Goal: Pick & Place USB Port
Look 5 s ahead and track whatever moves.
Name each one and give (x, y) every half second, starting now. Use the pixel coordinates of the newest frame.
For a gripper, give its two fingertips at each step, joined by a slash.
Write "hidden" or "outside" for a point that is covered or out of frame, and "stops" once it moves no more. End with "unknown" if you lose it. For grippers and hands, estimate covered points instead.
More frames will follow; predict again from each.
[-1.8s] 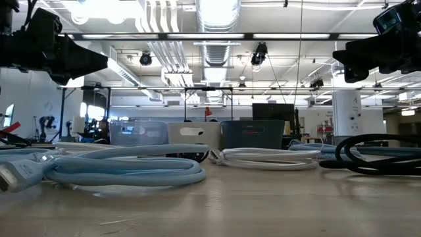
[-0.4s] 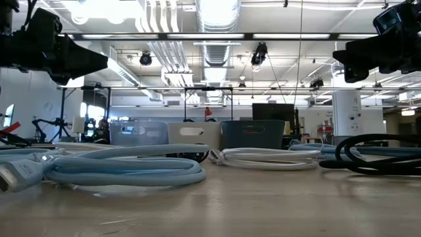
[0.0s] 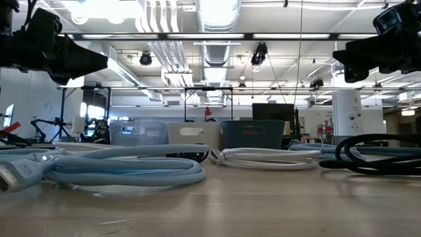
robot's left gripper: (105, 71)/(105, 68) (105, 71)/(105, 68) (105, 71)/(105, 68) (106, 62)/(106, 57) (106, 63)/(106, 55) (106, 63)/(106, 55) (106, 43)/(104, 31) (113, 25)/(112, 15) (57, 51)/(62, 37) outside outside
robot's right gripper: (344, 49)/(334, 56) (344, 49)/(334, 56) (344, 49)/(334, 56) (344, 49)/(334, 56) (344, 49)/(334, 56) (344, 49)/(334, 56) (344, 49)/(334, 56) (344, 49)/(333, 55) (336, 50)/(328, 57) stops

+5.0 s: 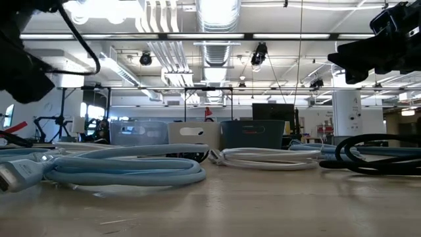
black cable bundle: hidden hidden hidden (71, 80) (140, 88) (139, 106) (137, 125) (137, 136) hidden hidden hidden
robot's left gripper: outside outside outside (127, 70)/(129, 68) (156, 71)/(159, 71) (139, 103)/(142, 104) (142, 126)/(145, 127) (142, 130)/(145, 131) (137, 131)/(145, 133) (157, 110)/(165, 108) (167, 105)/(177, 99)
robot's right gripper: (336, 52)/(328, 58) (336, 52)/(328, 58) (336, 51)/(328, 58) (336, 40)/(328, 46) (336, 36)/(328, 42) (336, 36)/(328, 42) (325, 51)/(321, 56) (316, 56)/(312, 60) (313, 55)/(309, 59) stops

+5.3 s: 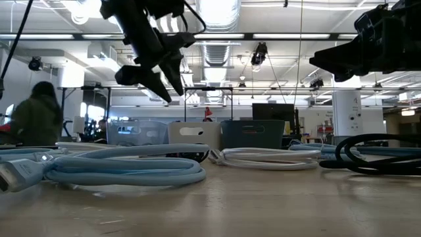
black cable with red tie: (180, 154) (180, 154) (180, 154) (180, 154) (174, 155) (163, 155) (160, 156) (159, 156) (162, 154) (162, 128) (160, 87)
light blue coiled cable: (103, 167) (103, 167) (103, 167) (103, 167) (102, 168) (98, 169) (92, 171) (87, 172) stops
robot's left gripper: (168, 99)/(179, 94) (169, 115)/(181, 107) (165, 125)/(178, 117) (192, 132)/(204, 123) (185, 150)/(198, 141) (169, 153)/(181, 142) (156, 135)/(167, 131) (163, 157)/(176, 153) (167, 158)/(177, 155) (177, 148)/(180, 147) (173, 86)/(176, 84)

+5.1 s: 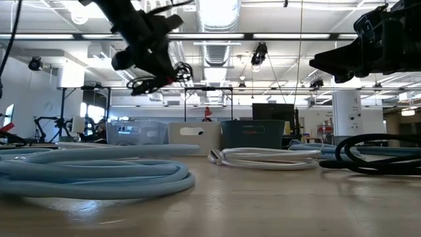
black cable with red tie: (160, 79) (142, 93) (147, 120) (145, 135) hidden hidden hidden hidden hidden hidden hidden
black coiled HDMI cable: (378, 155) (378, 155) (378, 155) (378, 155) (378, 155) (378, 155) (378, 155) (378, 155) (378, 155) (378, 156) (385, 161)
robot's left gripper: (168, 78)/(170, 77) (145, 92)/(148, 92) (149, 120)/(152, 120) (147, 135)/(151, 135) (151, 126)/(157, 126) (164, 90)/(169, 88) (172, 71)/(177, 69) stops
robot's right gripper: (313, 60)/(309, 64) (313, 60)/(309, 64) (313, 60)/(309, 64) (313, 60)/(309, 64) (313, 60)/(309, 64) (313, 60)/(309, 65) (323, 48)/(315, 56) (314, 45)/(308, 53) (318, 82)/(313, 89) (353, 113)/(343, 121) (384, 150)/(374, 156)

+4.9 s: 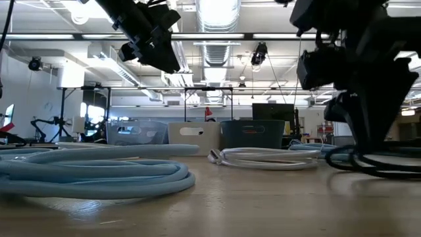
black coiled HDMI cable: (382, 160) (391, 161) (395, 158) (403, 159) (407, 158) (393, 142) (375, 122) (316, 92) (247, 58) (216, 56) (206, 53)
robot's left gripper: (171, 70)/(176, 68) (171, 70)/(176, 68) (171, 70)/(176, 68) (171, 70)/(176, 68) (171, 70)/(176, 68) (171, 70)/(176, 68) (171, 70)/(176, 68) (176, 73)/(179, 71) (191, 56)/(192, 52) (193, 43)/(192, 37) (191, 48)/(190, 43)
robot's right gripper: (376, 144)/(367, 151) (384, 122)/(374, 131) (414, 138)/(401, 146) outside/(410, 136) outside outside (394, 118)/(392, 119) (294, 45)/(292, 46) (237, 23)/(236, 24) (213, 28)/(212, 29) (208, 28)/(207, 29)

